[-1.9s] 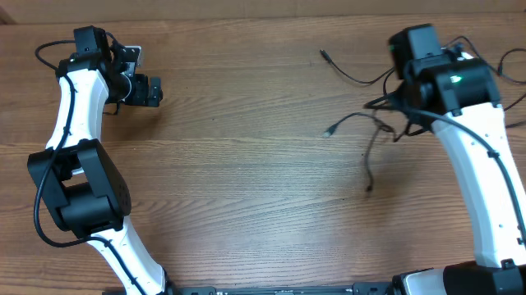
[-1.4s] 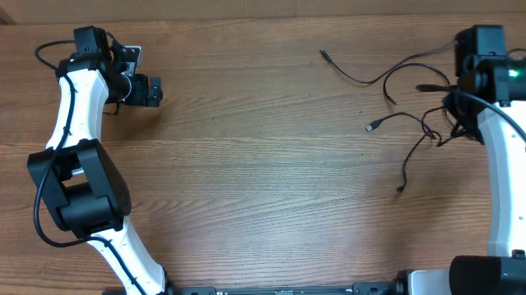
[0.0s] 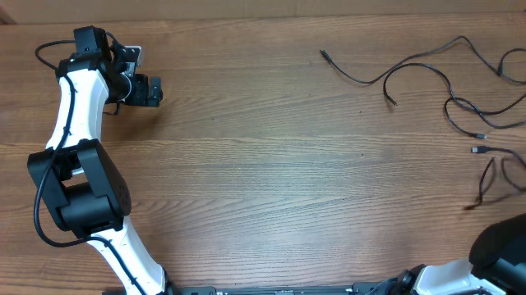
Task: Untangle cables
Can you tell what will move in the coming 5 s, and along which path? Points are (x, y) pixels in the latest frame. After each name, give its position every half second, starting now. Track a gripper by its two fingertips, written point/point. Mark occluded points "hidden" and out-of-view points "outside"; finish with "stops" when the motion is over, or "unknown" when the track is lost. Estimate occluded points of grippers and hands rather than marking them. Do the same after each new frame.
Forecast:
short black USB cable: (501, 175) (469, 197) stops
robot's right gripper: outside outside (520, 107)/outside (489, 89)/outside stops

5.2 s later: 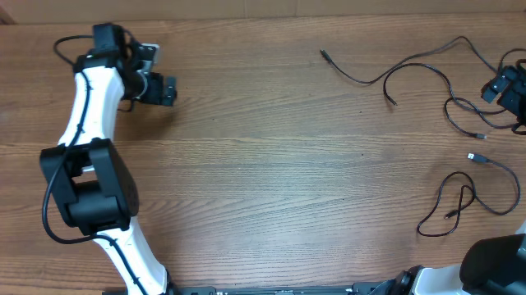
robot's left gripper: (146, 91)/(180, 95) (172, 59)/(210, 73) (163, 51)/(206, 68) (160, 50)/(209, 74) (164, 37)/(219, 71) (179, 78)/(228, 110) (168, 128)/(215, 149) (159, 158)/(204, 168) (155, 171)/(198, 176) stops

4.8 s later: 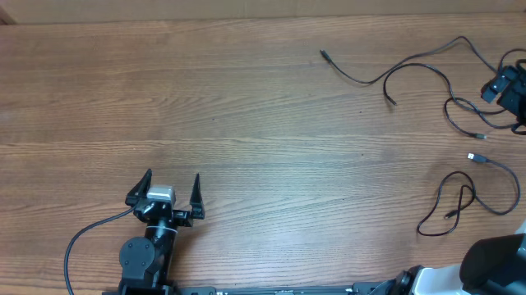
robot's right gripper: (486, 88)/outside (486, 88)/outside (486, 89)/outside (486, 88)/outside (486, 88)/outside (490, 75)/outside (488, 74)/outside (442, 118)/(474, 134) (405, 154)/(435, 165) (401, 160)/(433, 173) (406, 159)/(442, 168)

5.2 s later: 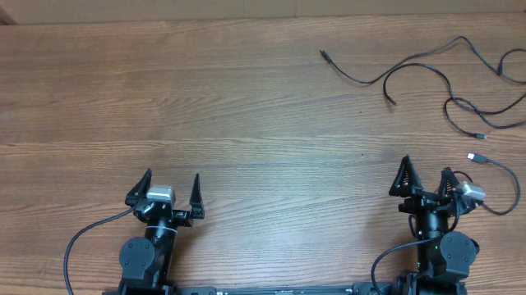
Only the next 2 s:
robot's right gripper: (405, 159)/(443, 167) (396, 160)/(436, 166) (384, 162)/(426, 163) (378, 164)/(419, 163) (379, 163)/(420, 163)

